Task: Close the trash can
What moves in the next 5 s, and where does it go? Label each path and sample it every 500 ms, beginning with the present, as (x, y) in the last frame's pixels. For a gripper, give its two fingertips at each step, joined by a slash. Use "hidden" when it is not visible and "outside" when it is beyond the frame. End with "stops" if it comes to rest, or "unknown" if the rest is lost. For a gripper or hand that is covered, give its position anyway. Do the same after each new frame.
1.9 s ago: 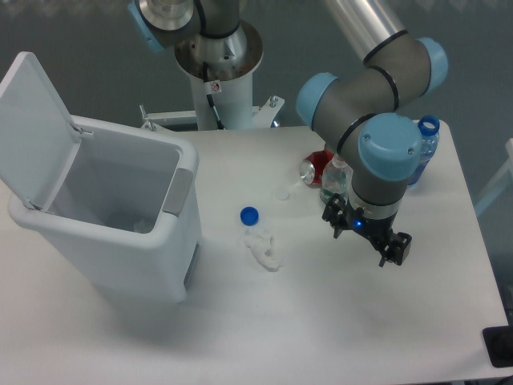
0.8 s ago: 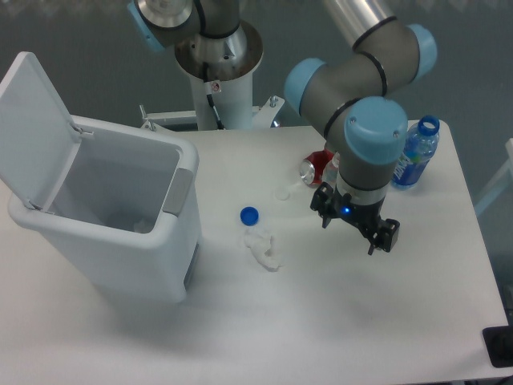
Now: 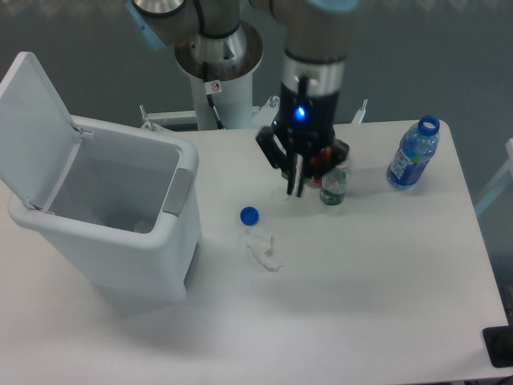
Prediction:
white trash can lid: (31, 132) (31, 132) (31, 132) (31, 132) (32, 132) (32, 132) (32, 132) (36, 134) (42, 135) (47, 137) (57, 142)
gripper: (299, 192)/(284, 188) (205, 137)/(204, 137) (57, 96)/(54, 95) outside outside outside outside outside (17, 77)/(17, 77) (28, 84)/(28, 84) (47, 103)/(47, 103)

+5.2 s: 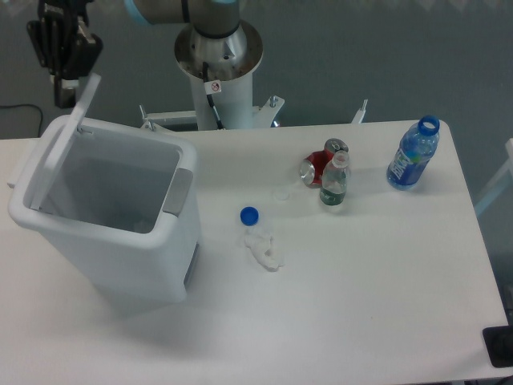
white trash can lid: (62, 144) (80, 156) (91, 164) (97, 170) (100, 174) (101, 176) stops
gripper: (64, 107)/(64, 107) (102, 135)/(102, 135) (128, 153)/(128, 153) (147, 163)/(147, 163) (152, 174)/(152, 174) (154, 178)/(154, 178) (156, 184)/(156, 184) (156, 186)/(156, 186) (158, 190)/(158, 190) (177, 189)/(151, 178) (309, 195)/(254, 181)

